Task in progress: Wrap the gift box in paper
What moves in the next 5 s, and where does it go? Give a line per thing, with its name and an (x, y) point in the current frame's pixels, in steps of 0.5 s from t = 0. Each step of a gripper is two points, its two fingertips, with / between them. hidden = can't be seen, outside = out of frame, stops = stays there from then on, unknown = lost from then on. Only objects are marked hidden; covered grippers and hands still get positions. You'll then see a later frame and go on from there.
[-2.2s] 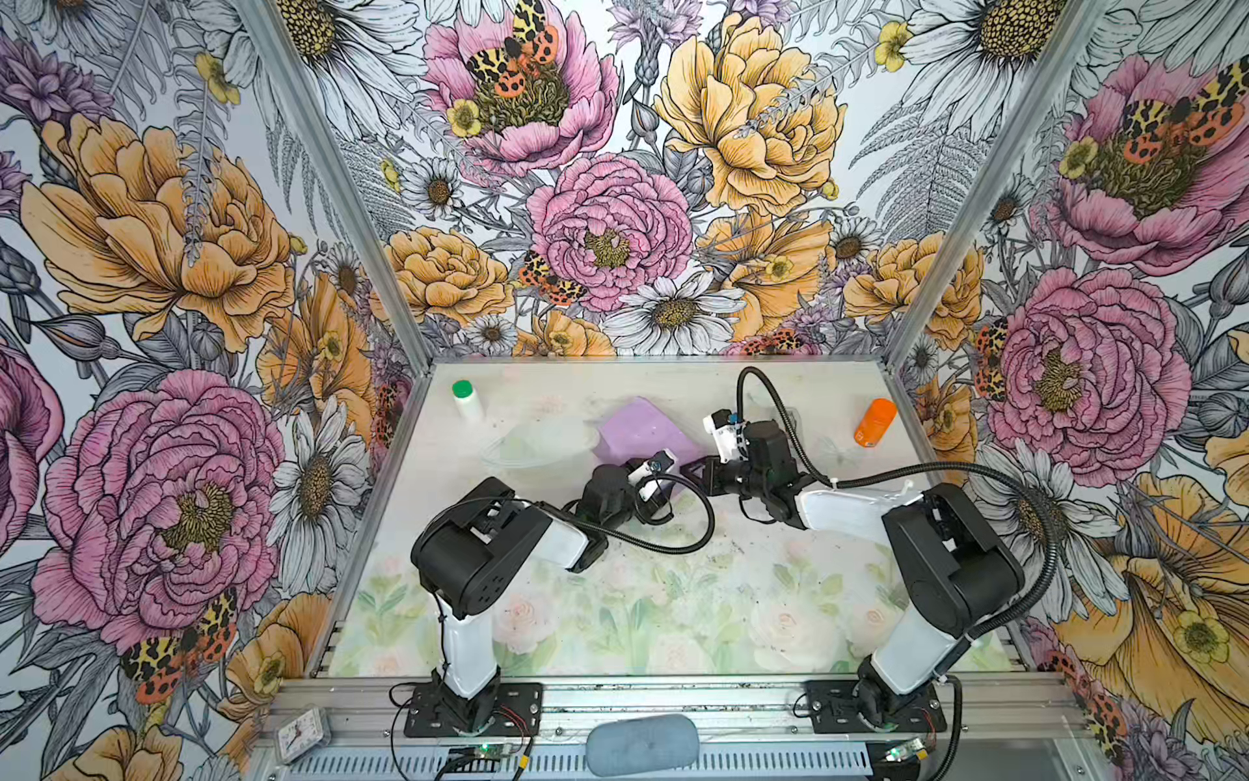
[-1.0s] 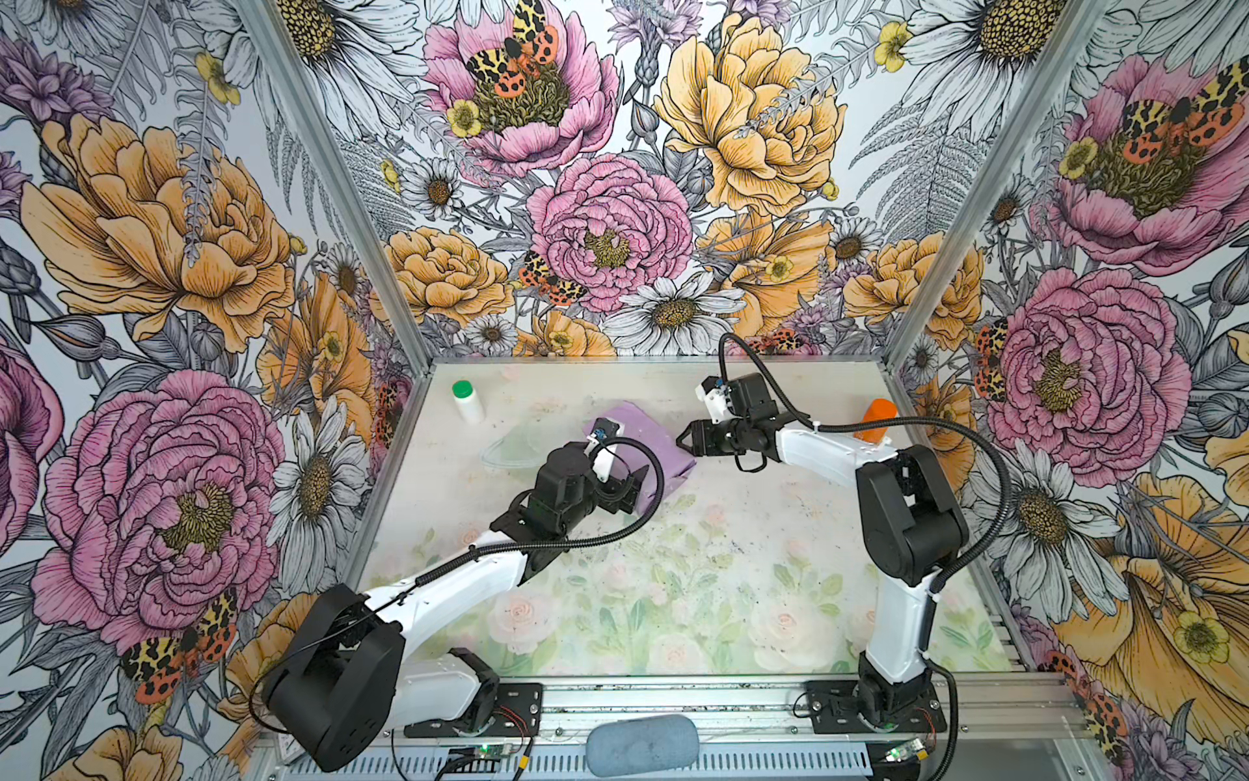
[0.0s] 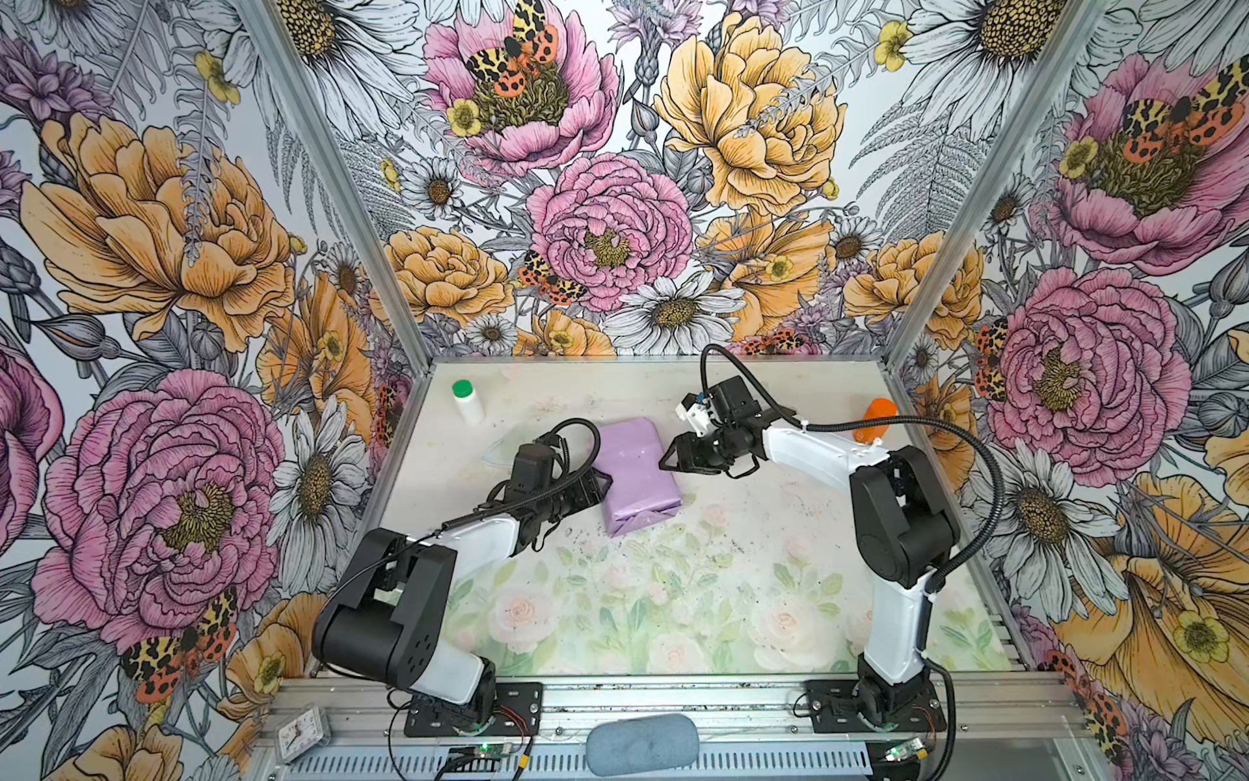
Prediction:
gift box in purple wrapping paper: (636, 476) (642, 475) (655, 472) (668, 482) (673, 498) stops
robot's left gripper: (585, 491)/(611, 480) (605, 487)/(621, 481) (623, 485)/(639, 484) (634, 497)/(651, 504) (625, 545)/(655, 560) (619, 529)/(652, 541) (613, 511)/(646, 520) (620, 511)/(654, 521) (625, 514)/(658, 524) (634, 530)/(658, 540) (646, 528)/(664, 536)
robot's right gripper: (661, 465)/(679, 467) (656, 471)/(666, 472) (678, 475)/(684, 473) (694, 494)/(699, 491) (701, 545)/(717, 533) (698, 536)/(718, 521) (690, 516)/(710, 503) (685, 515)/(705, 502) (688, 520)/(707, 509) (693, 533)/(709, 521) (707, 527)/(714, 523)

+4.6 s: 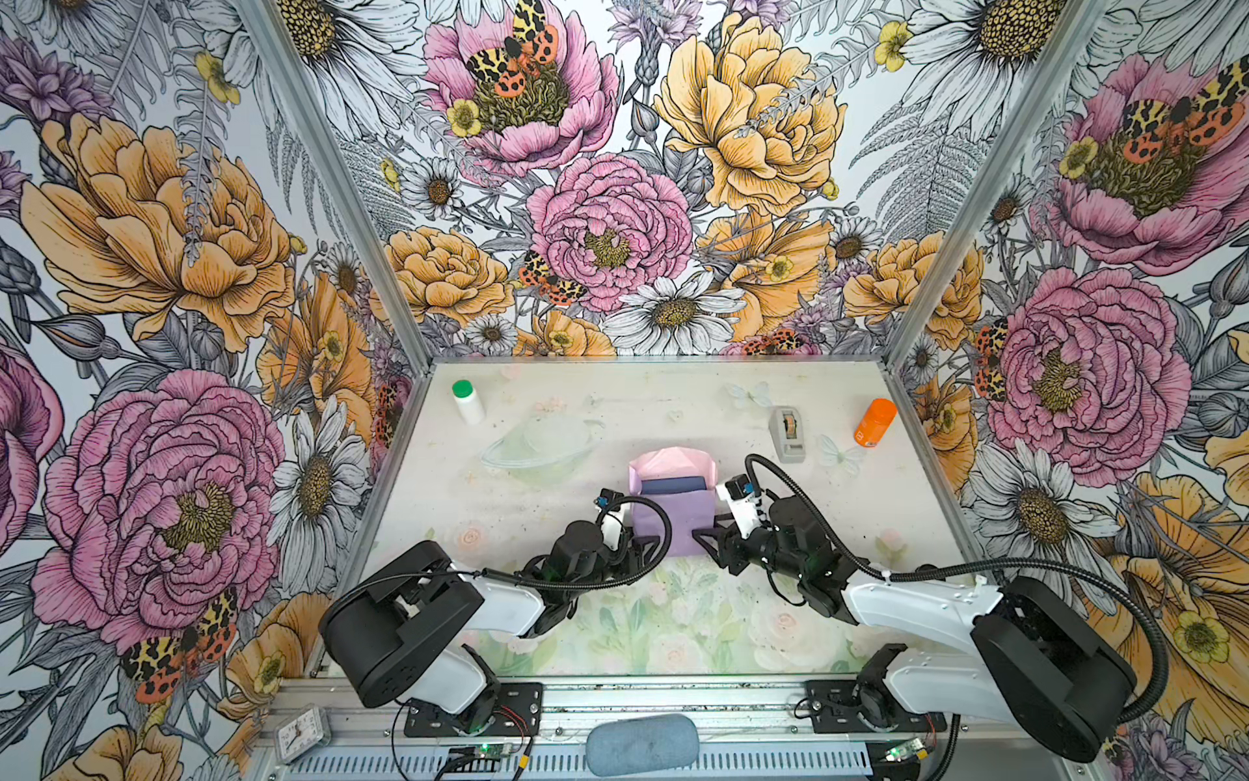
robot's left gripper: (636, 531)/(658, 540) (647, 527)/(665, 536) (624, 525)/(645, 533) (607, 511)/(644, 526) (599, 501)/(636, 512) (609, 486)/(644, 496) (607, 488)/(641, 492) (611, 494)/(644, 495) (617, 495)/(649, 493) (616, 495)/(648, 493) (610, 492)/(640, 489)
robot's right gripper: (693, 533)/(708, 522) (709, 528)/(716, 524) (691, 542)/(699, 536) (695, 527)/(717, 508) (682, 511)/(704, 494) (682, 496)/(705, 483) (683, 495)/(706, 484) (703, 493)/(730, 485) (716, 496)/(744, 486) (707, 498)/(733, 495) (693, 493)/(716, 490)

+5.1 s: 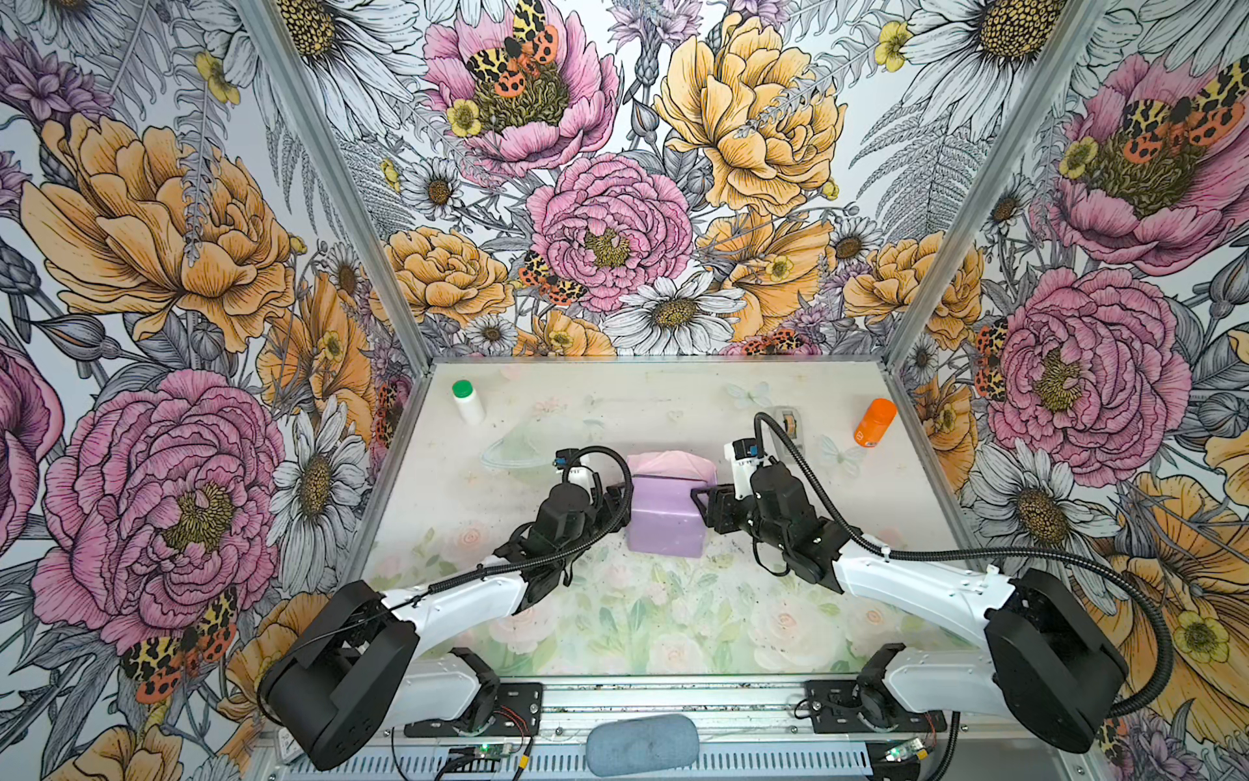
robot's left gripper: (600, 489)/(630, 485) (598, 486)/(633, 485) (605, 490)/(636, 489) (622, 492)/(648, 490) (635, 492)/(660, 490) stops
robot's right gripper: (694, 492)/(717, 489) (693, 494)/(716, 490) (693, 494)/(716, 490) (699, 487)/(723, 481) (713, 486)/(738, 480) (760, 471)/(785, 471) (725, 485)/(748, 485) (718, 486)/(741, 484) (712, 490)/(734, 487) (721, 489)/(744, 485) (722, 496)/(744, 490)

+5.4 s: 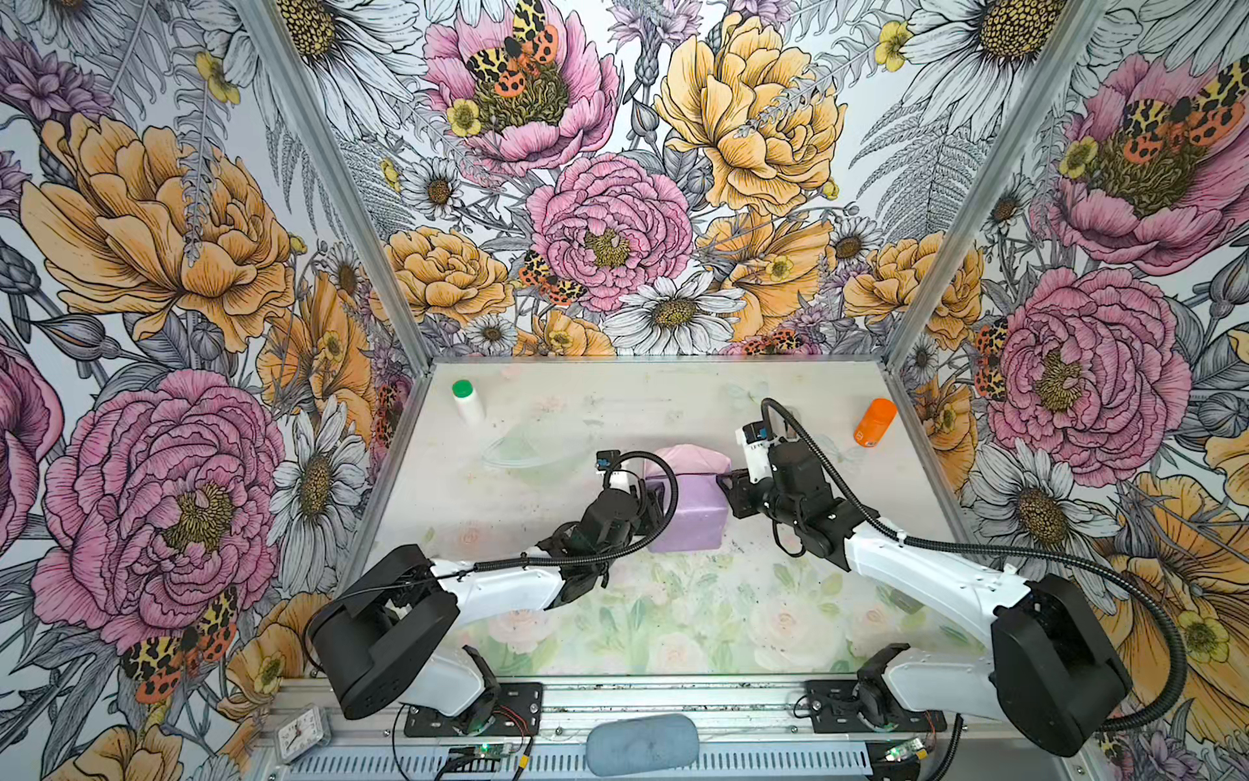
robot's left gripper: (636, 489)/(663, 487) (635, 488)/(662, 487) (635, 488)/(662, 487) (635, 488)/(662, 487) (635, 488)/(662, 487) (635, 488)/(662, 487) (634, 486)/(660, 485) (634, 486)/(660, 485) (634, 486)/(660, 485) (633, 486)/(663, 485) (639, 432)/(677, 446)
robot's right gripper: (719, 478)/(729, 475) (719, 478)/(720, 478) (753, 469)/(766, 468) (720, 480)/(733, 479) (707, 486)/(721, 482) (711, 494)/(723, 491) (740, 473)/(755, 472) (719, 468)/(734, 468) (702, 479)/(717, 476) (705, 495)/(721, 490) (699, 494)/(714, 488)

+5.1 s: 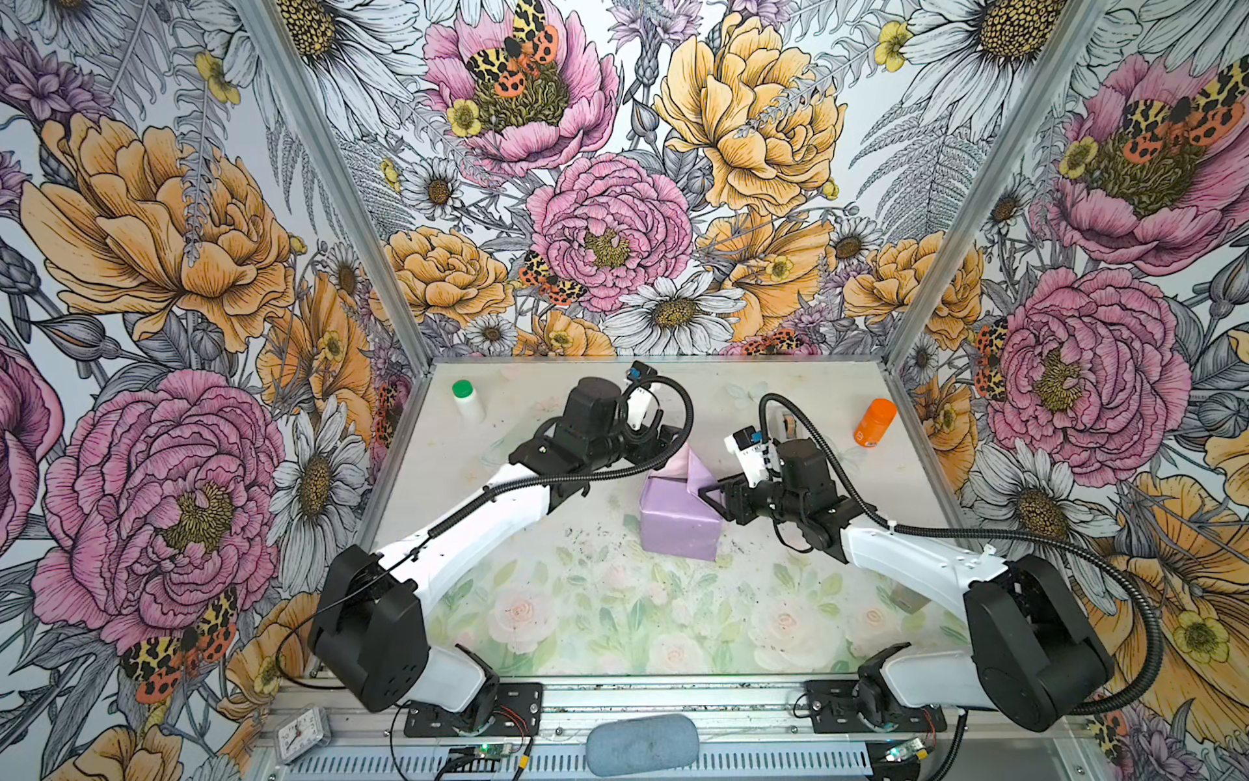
robot's left gripper: (646, 414)/(683, 434) (677, 441)/(697, 468) (691, 452)/(700, 476) (695, 464)/(699, 476) (695, 467)/(697, 474) (702, 459)/(708, 481) (698, 466)/(701, 481) (698, 467)/(701, 481) (674, 413)/(691, 437) (582, 435)/(612, 445) (612, 461)/(640, 468)

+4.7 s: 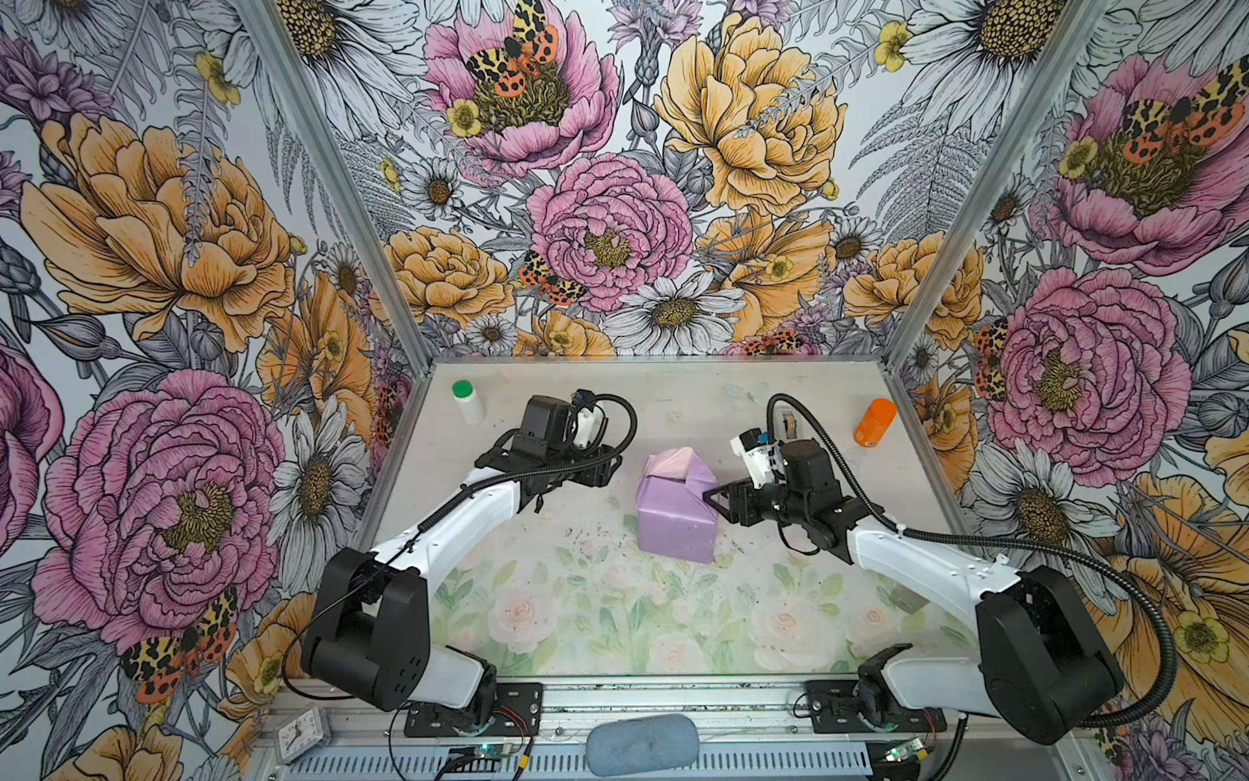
robot's left gripper: (591, 453)/(621, 460) (618, 463)/(645, 471) (619, 477)/(646, 484) (620, 474)/(647, 482) (637, 471)/(661, 480) (649, 465)/(668, 478) (640, 472)/(662, 488) (643, 475)/(665, 491) (651, 473)/(670, 488) (664, 466)/(679, 485) (672, 468)/(682, 487)

